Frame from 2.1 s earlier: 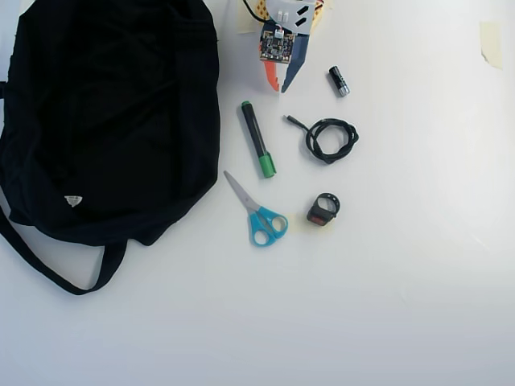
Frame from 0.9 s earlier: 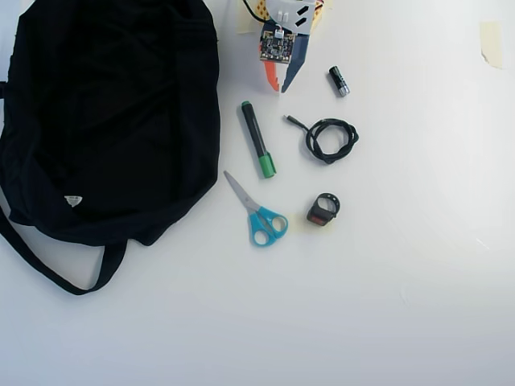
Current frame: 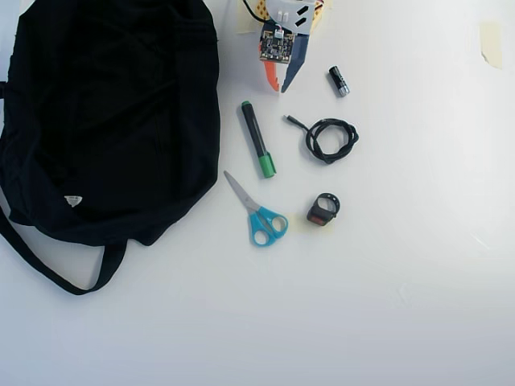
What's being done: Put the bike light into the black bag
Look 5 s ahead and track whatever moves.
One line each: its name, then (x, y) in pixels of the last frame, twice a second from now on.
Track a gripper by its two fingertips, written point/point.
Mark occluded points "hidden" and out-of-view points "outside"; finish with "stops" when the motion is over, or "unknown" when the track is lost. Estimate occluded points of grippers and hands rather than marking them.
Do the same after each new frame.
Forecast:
gripper: (284, 96)/(284, 96) (283, 101)/(283, 101) (303, 129)/(303, 129) (321, 174)/(321, 174) (311, 226)/(311, 226) (314, 233)/(314, 233) (318, 231)/(318, 231) (326, 194)/(326, 194) (339, 148)/(339, 148) (338, 136)/(338, 136) (336, 149)/(336, 150)

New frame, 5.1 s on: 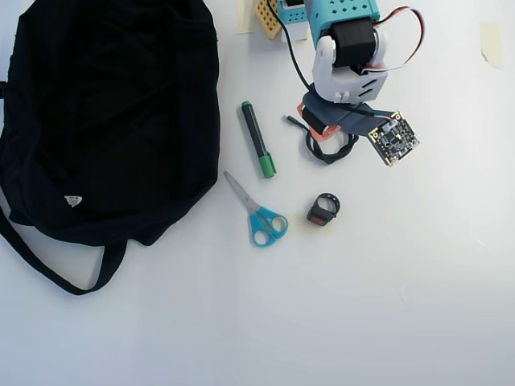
black bike light with strap: (323, 209) (323, 209) (323, 209) (323, 209) (323, 209) (323, 209) (323, 209) (323, 209) (326, 208) (331, 207) (332, 203)
gripper: (335, 155)/(335, 155) (333, 182)/(333, 182) (328, 206)/(328, 207) (338, 216)/(338, 217) (339, 217)/(331, 239) (340, 216)/(333, 239) (339, 217)/(332, 240) (337, 215)/(330, 238) (337, 215)/(334, 225) (337, 215)/(337, 215) (337, 211)/(337, 212)

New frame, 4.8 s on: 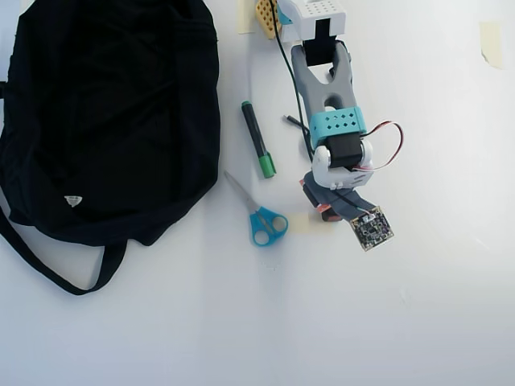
black bike light with strap: (332, 205) (332, 200) (332, 197) stops
gripper: (337, 215)/(337, 215) (338, 206)/(338, 206) (338, 205)/(338, 206) (338, 208)/(334, 223) (342, 212)/(337, 233) (349, 205)/(345, 226) (351, 205)/(347, 226) (349, 205)/(346, 226) (347, 207)/(344, 228) (348, 207)/(347, 213) (346, 207)/(345, 213)

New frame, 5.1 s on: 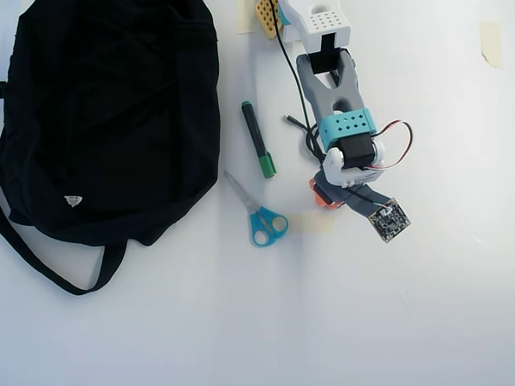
black bike light with strap: (335, 195) (337, 192) (335, 177) (318, 146) (291, 110) (231, 74) (136, 49) (107, 58) (101, 82) stops
gripper: (345, 207)/(344, 213) (344, 204)/(343, 210) (344, 199)/(342, 205) (328, 165)/(326, 171) (293, 136)/(290, 142) (227, 102)/(221, 104) (105, 55)/(96, 52) (98, 67)/(87, 62) (107, 91)/(78, 81) (239, 111)/(239, 111) (312, 87)/(312, 87)

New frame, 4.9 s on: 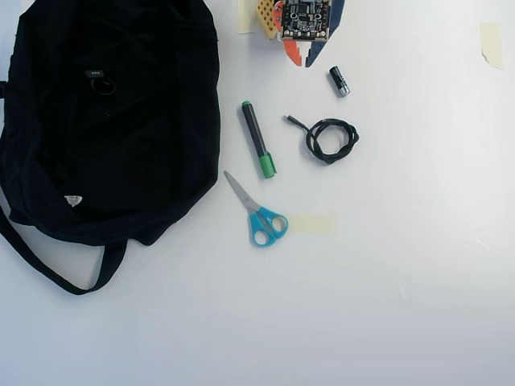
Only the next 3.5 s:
gripper: (307, 90)/(307, 90) (323, 81)/(323, 81) (313, 87)/(313, 87) (293, 92)/(293, 92) stops

